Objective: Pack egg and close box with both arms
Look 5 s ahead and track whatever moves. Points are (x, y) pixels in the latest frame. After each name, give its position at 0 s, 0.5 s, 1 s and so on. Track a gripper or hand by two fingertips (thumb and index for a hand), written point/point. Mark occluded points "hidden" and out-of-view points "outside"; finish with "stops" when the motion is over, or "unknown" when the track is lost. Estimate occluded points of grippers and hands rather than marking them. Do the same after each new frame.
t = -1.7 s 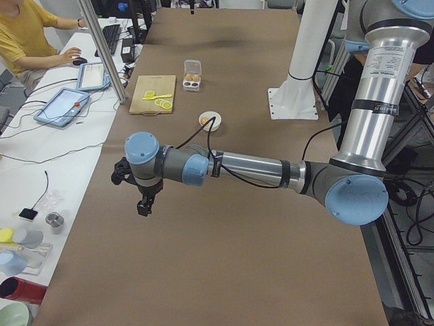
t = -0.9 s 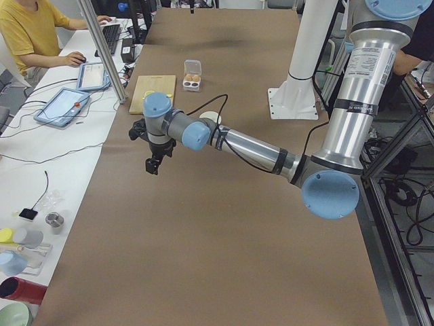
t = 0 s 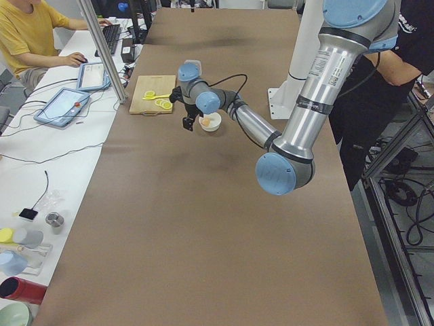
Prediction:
standing person's right hand: outside (405, 42)/(393, 46) (408, 43)/(394, 46) (412, 44)/(396, 45) (415, 44)/(398, 45) (417, 45)/(399, 46) stops
robot's left gripper: (190, 131)/(200, 119) (201, 121)/(209, 109) (202, 120)/(208, 108) (203, 122)/(208, 112) (204, 123)/(209, 113) (205, 126)/(210, 117) (206, 125)/(211, 116) (206, 125)/(211, 116) (203, 127)/(208, 119) stops

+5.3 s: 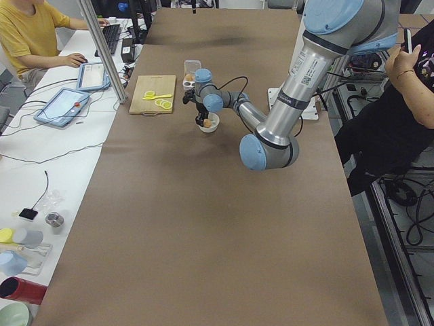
brown egg: (207, 124) (204, 125) (203, 125) (203, 125) (203, 123) (203, 122) hidden hidden hidden (182, 65) (183, 66)
seated person's right hand: (103, 26)/(109, 24) (103, 26)/(109, 24) (103, 26)/(109, 24) (103, 26)/(110, 24) (75, 15)/(77, 12) (48, 5)/(45, 1) stops
standing person's left hand: outside outside outside (412, 120)/(416, 126) (411, 89)/(408, 91) (410, 58)/(400, 56) (409, 59)/(398, 57) (408, 60)/(397, 58) outside outside outside
standing person's right hand: (420, 45)/(401, 46) (420, 45)/(401, 46) (421, 43)/(403, 45) (422, 39)/(405, 42) (422, 50)/(402, 49) (421, 63)/(397, 57) (418, 63)/(395, 58) (416, 61)/(394, 57) (414, 56)/(395, 53) (411, 51)/(395, 49) (412, 51)/(397, 49)
robot's left gripper: (202, 127)/(206, 120) (199, 128)/(205, 119) (198, 128)/(204, 120) (200, 130)/(204, 123) (201, 128)/(204, 123) (201, 122)/(205, 117) (198, 110)/(201, 104) (189, 92)/(192, 85) (186, 77)/(188, 70) (184, 70)/(187, 64) (182, 72)/(185, 65)

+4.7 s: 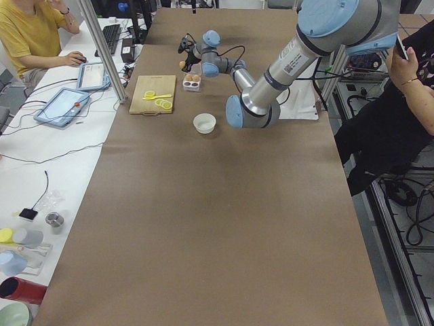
brown egg: (182, 65) (184, 68) (185, 71) (186, 74) (187, 75) hidden hidden hidden hidden hidden (187, 82)
seated person's right hand: (50, 5)/(47, 1) (50, 5)/(46, 1) (49, 5)/(46, 1) (49, 5)/(45, 1) (49, 5)/(45, 1) (50, 17)/(46, 15) (51, 29)/(47, 30) (51, 40)/(47, 44) (46, 46)/(41, 50) (62, 42)/(61, 44) (97, 32)/(104, 31)
standing person's left hand: outside outside outside (400, 101)/(395, 110) (412, 75)/(397, 73) (410, 75)/(396, 71) (409, 75)/(394, 70) (407, 74)/(393, 68) (406, 70)/(391, 65) (402, 68)/(388, 63) (401, 65)/(384, 60)
standing person's right hand: (410, 48)/(395, 48) (414, 53)/(397, 50) (418, 58)/(400, 52) (422, 64)/(401, 57) (426, 79)/(398, 76) (421, 77)/(395, 73) (417, 75)/(391, 69) (413, 73)/(388, 66) (411, 72)/(386, 66) stops
robot's left gripper: (183, 71)/(185, 64) (183, 73)/(185, 67) (185, 78)/(187, 72) (186, 80)/(188, 74) (187, 80)/(189, 75) (187, 81)/(191, 71) (185, 82)/(189, 70) (176, 92)/(182, 80) (160, 106)/(169, 94) (147, 123)/(159, 110) (146, 135)/(160, 122)
robot's right gripper: (194, 13)/(194, 8) (194, 13)/(193, 7) (193, 13)/(193, 7) (194, 12)/(193, 7) (194, 12)/(193, 7) (193, 12)/(193, 7) (192, 12)/(191, 6) (191, 13)/(188, 7) (195, 25)/(190, 19) (201, 45)/(197, 42) (204, 57)/(199, 54)

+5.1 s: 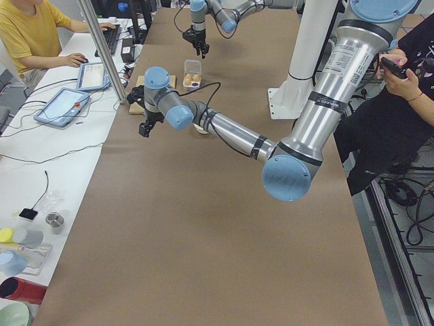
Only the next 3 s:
seated person's right hand: (107, 30)/(116, 27) (107, 30)/(116, 28) (108, 31)/(117, 28) (91, 22)/(96, 20) (68, 9)/(67, 7) (51, 2)/(48, 0) (47, 2)/(43, 0)
standing person's left hand: (400, 65)/(383, 60) (397, 70)/(381, 66) (394, 76)/(379, 72) outside outside outside outside
standing person's right hand: (409, 70)/(384, 67) (408, 72)/(384, 72) (407, 75)/(383, 77) outside outside outside outside
robot's left gripper: (147, 136)/(160, 123) (147, 137)/(161, 123) (149, 138)/(163, 124) (153, 146)/(165, 131) (158, 175)/(168, 157) (154, 199)/(164, 179) (155, 208)/(165, 187)
robot's right gripper: (203, 59)/(198, 56) (196, 66)/(191, 63) (195, 70)/(189, 66) (193, 60)/(185, 54) (185, 36)/(180, 29) (184, 22)/(181, 14) (188, 19)/(187, 12)

